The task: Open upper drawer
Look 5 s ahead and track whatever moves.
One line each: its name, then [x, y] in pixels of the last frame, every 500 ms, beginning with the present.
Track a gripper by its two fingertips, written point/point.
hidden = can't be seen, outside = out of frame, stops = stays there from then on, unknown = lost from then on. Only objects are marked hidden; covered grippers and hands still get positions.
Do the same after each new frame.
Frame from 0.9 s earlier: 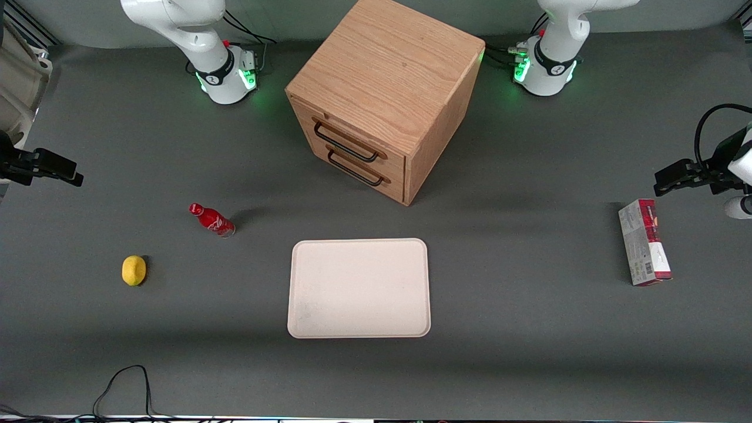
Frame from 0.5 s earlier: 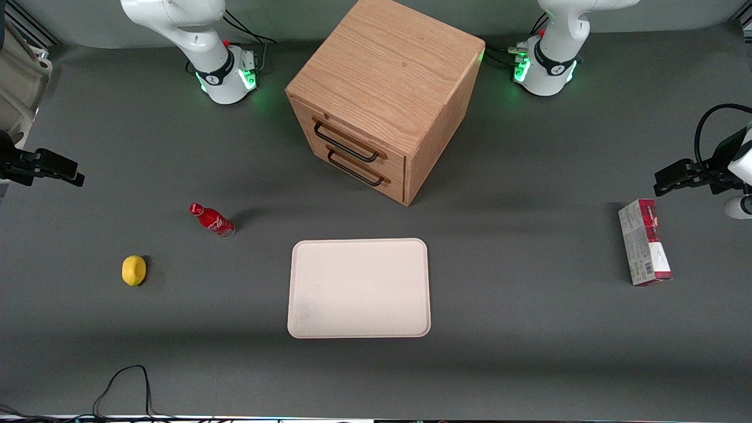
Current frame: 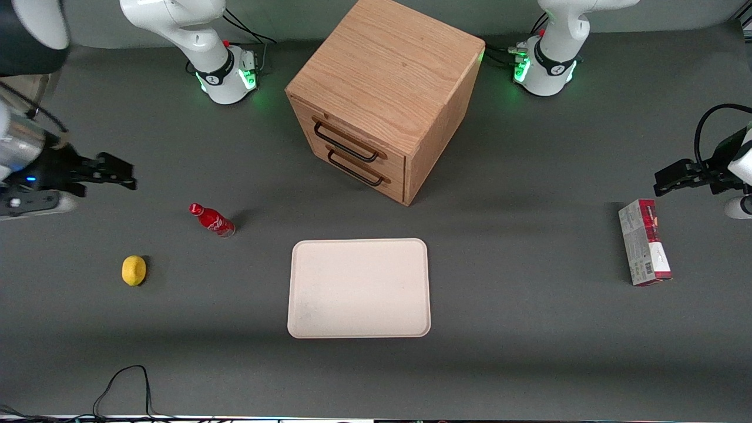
gripper: [94, 194]/[140, 186] [193, 196]/[236, 177] [277, 173]/[313, 147] [307, 157]/[337, 128] [309, 156]/[334, 122] [314, 166]/[337, 133] [321, 173]/[343, 142] [324, 169]/[346, 138] [323, 170]/[345, 139] [322, 178]/[343, 149] [320, 186]/[342, 158]

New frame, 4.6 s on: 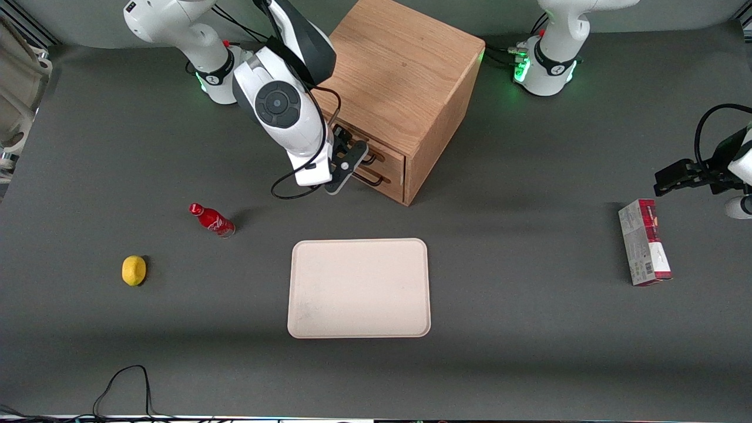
wooden upper drawer with black handle: [374, 99] [366, 111] [358, 123] [346, 140] [333, 159] [324, 172] stops
gripper: [322, 179]/[344, 151] [317, 189]/[339, 161] [305, 203]/[327, 174] [294, 226]/[317, 196] [274, 248]/[299, 220] [259, 264]/[286, 236] [256, 266]/[283, 238] [239, 261]/[269, 231] [141, 244]/[185, 225] [77, 225]/[127, 219] [44, 212]/[89, 209]

